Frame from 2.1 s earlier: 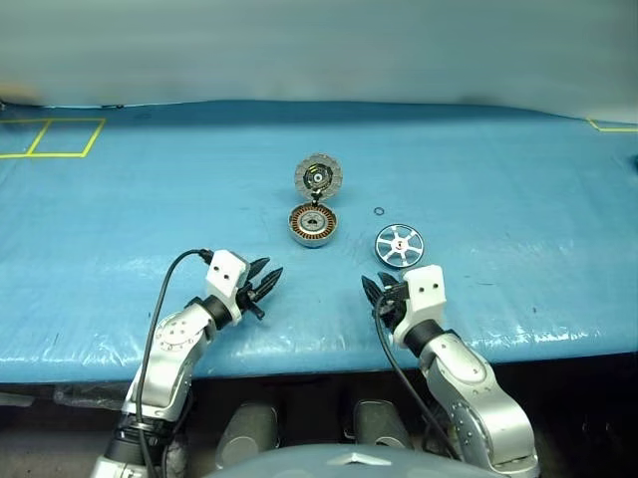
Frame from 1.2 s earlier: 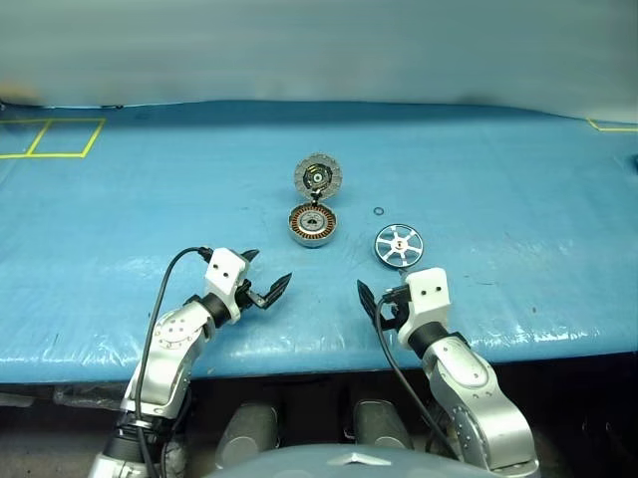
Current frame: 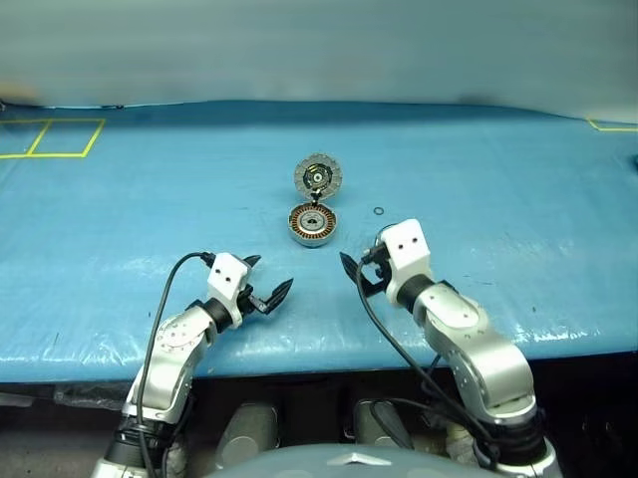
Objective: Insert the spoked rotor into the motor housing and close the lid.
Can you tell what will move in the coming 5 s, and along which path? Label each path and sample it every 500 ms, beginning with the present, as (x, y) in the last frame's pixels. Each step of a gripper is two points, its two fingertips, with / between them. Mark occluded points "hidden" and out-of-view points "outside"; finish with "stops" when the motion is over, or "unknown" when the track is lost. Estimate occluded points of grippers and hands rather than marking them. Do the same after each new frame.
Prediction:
motor housing with copper coils: (313, 225) (313, 225) (312, 226) (311, 227) (312, 234) (314, 259) (313, 265) stops
round metal motor lid: (318, 176) (318, 176) (315, 177) (311, 178) (317, 184) (327, 209) stops
left gripper: (261, 256)/(293, 278) (262, 253)/(295, 275) (261, 257)/(294, 280) (261, 261)/(294, 284) (258, 262)/(292, 285) (255, 264)/(290, 287) (256, 265)/(290, 287) (264, 262)/(295, 288) (278, 264)/(308, 293) (282, 266)/(314, 296) (280, 265)/(313, 294)
right gripper: (340, 252)/(379, 237) (325, 237)/(357, 214) (315, 248)/(342, 221) (311, 247)/(330, 222) (309, 254)/(325, 229) (302, 280)/(326, 254) (309, 275)/(347, 249) (360, 232)/(396, 219) (376, 209)/(403, 202) (372, 211)/(391, 206) (373, 214)/(387, 210)

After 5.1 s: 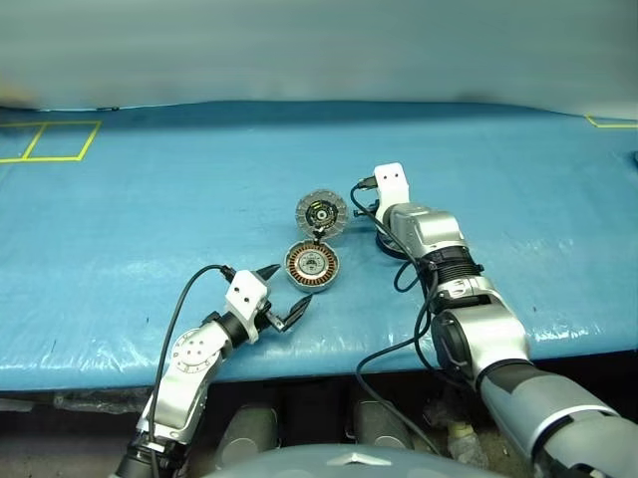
right gripper: (373, 215)/(386, 211) (374, 211)/(385, 208) (377, 213)/(389, 209) (376, 214)/(383, 211) (376, 216)/(382, 214) (387, 215)/(392, 212) (344, 246)/(349, 243) (314, 264)/(319, 260) (310, 264)/(315, 260) (312, 259)/(317, 255) (316, 254)/(321, 250)

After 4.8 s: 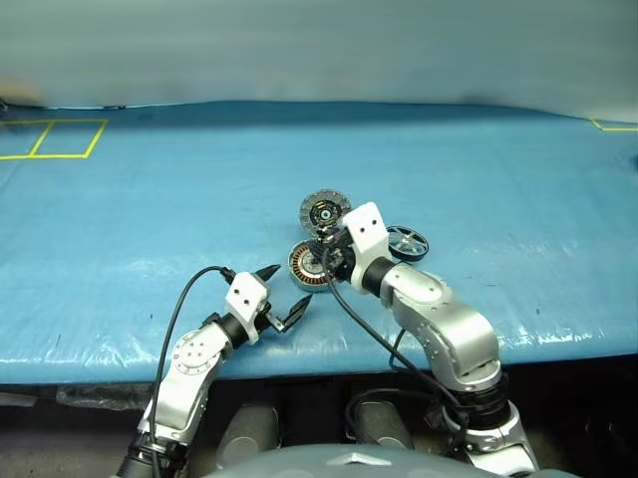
spoked rotor: (404, 243) (404, 243) (404, 243) (404, 243) (404, 243) (404, 243) (404, 243) (404, 245) (406, 247) (405, 246) (335, 261)
right gripper: (313, 249)/(318, 245) (320, 262)/(325, 258) (311, 266)/(316, 262) (313, 265)/(318, 261) (311, 264)/(317, 259) (325, 264)/(332, 256) (405, 242)/(416, 235) (401, 247)/(414, 239) (401, 248)/(408, 242) (400, 248)/(407, 242) (332, 266)/(337, 259)

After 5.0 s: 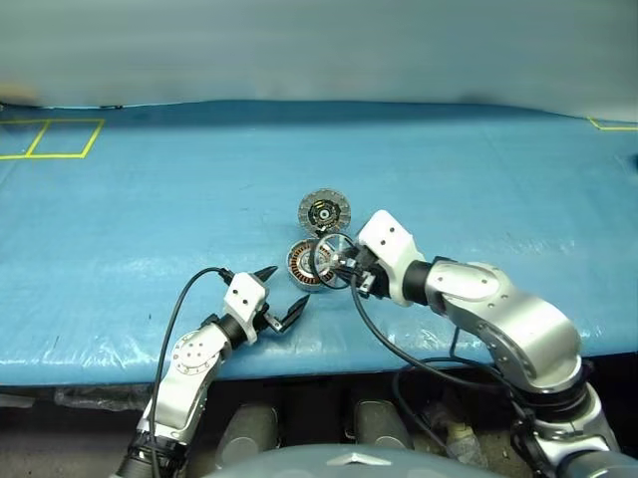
spoked rotor: (335, 261) (320, 256) (320, 258) (316, 261) stops
right gripper: (332, 266)/(337, 259) (318, 261)/(323, 254) (330, 253)/(335, 246) (342, 242)/(348, 235) (325, 254)/(330, 249) (325, 265)/(330, 259) (325, 261)/(330, 256) (320, 258)/(325, 253) (317, 258)/(322, 253) (314, 261)/(319, 256) (313, 273)/(318, 268)

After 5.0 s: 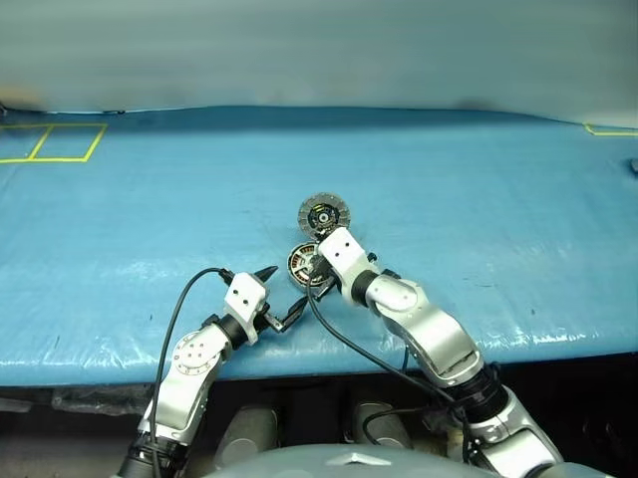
round metal motor lid: (324, 216) (325, 216) (327, 216) (328, 216) (329, 216) (326, 216) (326, 216) (322, 228) (316, 264) stops
right gripper: (313, 273)/(318, 268) (316, 270)/(320, 265) (321, 265)/(326, 260) (331, 263)/(336, 258) (341, 260)/(346, 255) (378, 195)/(383, 190) (344, 191)/(349, 187) (322, 213)/(325, 209) (301, 267)/(304, 263) (306, 235)/(310, 231) (310, 253)/(321, 234)

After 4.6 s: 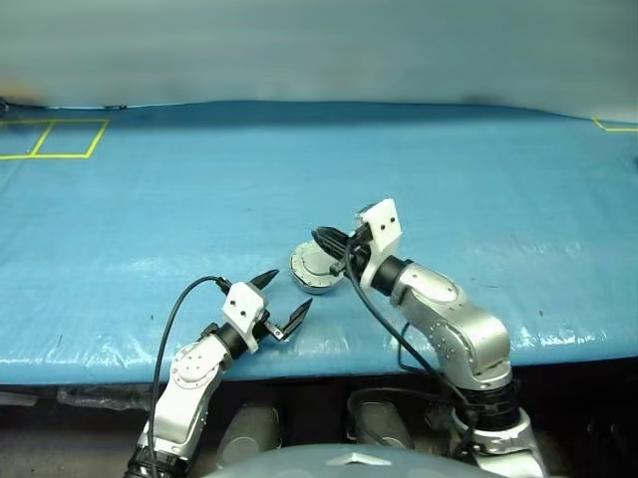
left gripper: (279, 270)/(312, 299) (279, 268)/(312, 297) (279, 267)/(312, 296) (277, 267)/(311, 296) (277, 267)/(310, 296) (277, 267)/(310, 296) (275, 263)/(304, 288) (270, 253)/(288, 269) (264, 243)/(272, 251) (275, 241)/(279, 244) (294, 249)/(298, 253)
right gripper: (311, 233)/(315, 229) (310, 257)/(322, 236) (309, 276)/(327, 242) (306, 274)/(322, 245) (304, 273)/(320, 244) (303, 274)/(318, 244) (303, 273)/(317, 243) (304, 271)/(319, 241) stops

